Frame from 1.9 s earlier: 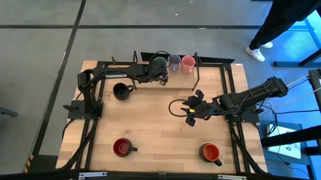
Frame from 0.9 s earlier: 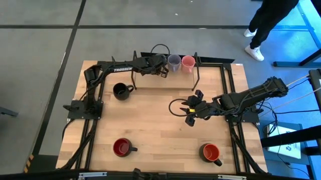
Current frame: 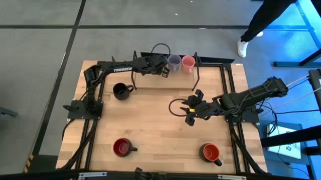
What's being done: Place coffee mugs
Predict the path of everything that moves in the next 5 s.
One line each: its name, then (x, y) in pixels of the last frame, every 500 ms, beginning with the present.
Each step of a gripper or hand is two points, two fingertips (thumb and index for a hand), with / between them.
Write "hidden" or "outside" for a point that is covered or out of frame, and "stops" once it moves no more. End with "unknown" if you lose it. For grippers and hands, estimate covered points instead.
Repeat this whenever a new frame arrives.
human hand: outside (298, 7)/(296, 10) (286, 27)/(285, 30) (246, 40)/(245, 45) (182, 30)/(183, 34) (138, 41)/(141, 45) (63, 27)/(66, 32) (28, 35)/(31, 40) outside outside outside
robot's left gripper: (158, 69)/(160, 70) (158, 70)/(160, 70) (158, 71)/(159, 72) (159, 71)/(160, 71) (155, 70)/(157, 71) (153, 70)/(157, 72) (157, 70)/(161, 73) (169, 88)/(170, 93) (148, 97)/(148, 102) (141, 96)/(142, 101) (141, 95)/(142, 101)
robot's right gripper: (180, 108)/(182, 104) (180, 108)/(182, 104) (180, 109)/(181, 105) (180, 108)/(182, 104) (180, 108)/(182, 104) (180, 108)/(182, 104) (180, 108)/(182, 104) (179, 107)/(181, 104) (181, 124)/(182, 120) (200, 148)/(202, 146) (218, 161)/(223, 157)

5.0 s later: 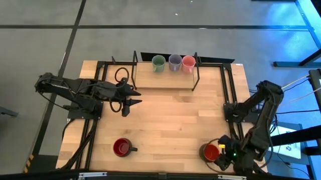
black mug with orange-red interior: (210, 154) (210, 154) (210, 153) (200, 140) (186, 112) (182, 88) (185, 81) stops
robot's right gripper: (218, 161)/(223, 157) (217, 164)/(222, 158) (215, 162)/(218, 158) (206, 152)/(207, 151) (187, 117)/(188, 117) (185, 96)/(186, 96) (186, 88)/(187, 88) (186, 87)/(188, 87) (187, 87)/(188, 87) (186, 88)/(190, 87) (184, 87)/(189, 85)

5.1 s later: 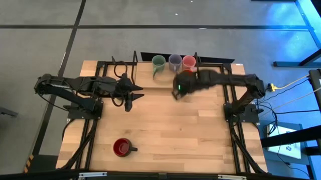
black mug with dark red interior: (123, 147) (123, 147) (123, 147) (123, 147) (124, 148) (126, 147) (136, 144) (146, 141) (155, 138) (161, 134) (162, 136)
robot's left gripper: (143, 89)/(144, 95) (141, 118)/(140, 123) (123, 139)/(123, 144) (119, 132)/(120, 138) (122, 136)/(123, 143) (124, 139)/(124, 141) (131, 140)/(131, 140) (146, 131)/(146, 131) (158, 130)/(158, 131) (163, 125)/(163, 126) (164, 126)/(163, 129)
robot's right gripper: (181, 90)/(185, 88) (170, 138)/(171, 132) (184, 157)/(186, 151) (188, 162)/(189, 156) (188, 160)/(190, 154) (189, 160)/(190, 154) (188, 158)/(189, 151) (185, 157)/(187, 148) (184, 156)/(187, 148) (182, 153)/(185, 146) (182, 153)/(185, 146)

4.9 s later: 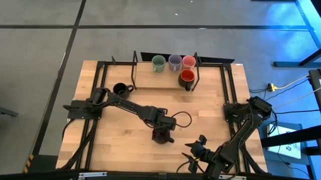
black mug with dark red interior: (161, 136) (162, 136) (162, 136) (162, 136) (162, 136) (162, 136) (162, 136) (162, 136) (162, 135) (163, 129) (167, 108)
robot's left gripper: (163, 126)/(163, 128) (164, 127)/(163, 130) (168, 128)/(167, 131) (155, 133)/(154, 137) (136, 127)/(136, 131) (125, 122)/(124, 126) stops
robot's right gripper: (182, 153)/(185, 145) (183, 153)/(186, 145) (183, 156)/(186, 148) (183, 158)/(185, 151) (175, 150)/(178, 143) (169, 141)/(172, 134) (169, 141)/(173, 135) (167, 146)/(171, 140) (168, 143)/(169, 141) (167, 137)/(168, 136) (170, 116)/(172, 115)

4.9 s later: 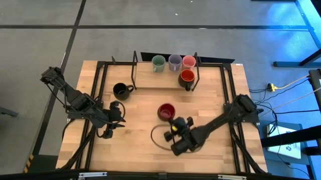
black mug with dark red interior: (167, 113) (169, 89) (170, 78) stops
robot's left gripper: (125, 122)/(125, 126) (126, 123)/(126, 127) (127, 123)/(126, 127) (127, 123)/(126, 127) (127, 123)/(126, 127) (127, 123)/(126, 127) (127, 123)/(126, 127) (127, 123)/(126, 127) (125, 116)/(125, 120) (120, 93)/(121, 96) (120, 91)/(123, 95)
robot's right gripper: (169, 122)/(170, 121) (170, 98)/(171, 98) (170, 86)/(172, 86) (170, 85)/(171, 84) (168, 84)/(173, 83) (168, 85)/(174, 84) (169, 81)/(176, 79) (161, 87)/(168, 84) (157, 124)/(161, 119) (159, 125)/(164, 120) (159, 125)/(163, 120)

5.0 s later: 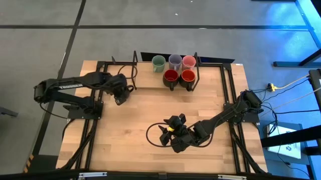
all-black mug: (122, 91) (122, 91) (119, 91) (123, 103) (127, 114) (134, 122) (142, 125) (144, 124) (145, 124) (147, 120) (150, 103)
robot's left gripper: (120, 91)/(123, 95) (122, 95)/(125, 99) (123, 100)/(123, 101) (125, 108)/(125, 108) (126, 121)/(126, 122) (130, 129)/(130, 130) (136, 132)/(136, 133) (137, 131)/(137, 132) (140, 128)/(138, 130) (134, 123)/(132, 126) (126, 114)/(125, 117)
robot's right gripper: (159, 125)/(163, 120) (159, 125)/(164, 120) (159, 125)/(164, 120) (159, 126)/(164, 121) (159, 128)/(163, 123) (151, 135)/(156, 127) (148, 134)/(151, 126) (149, 127)/(150, 126) (150, 126)/(151, 125) (150, 125)/(151, 124) (152, 111)/(153, 110)

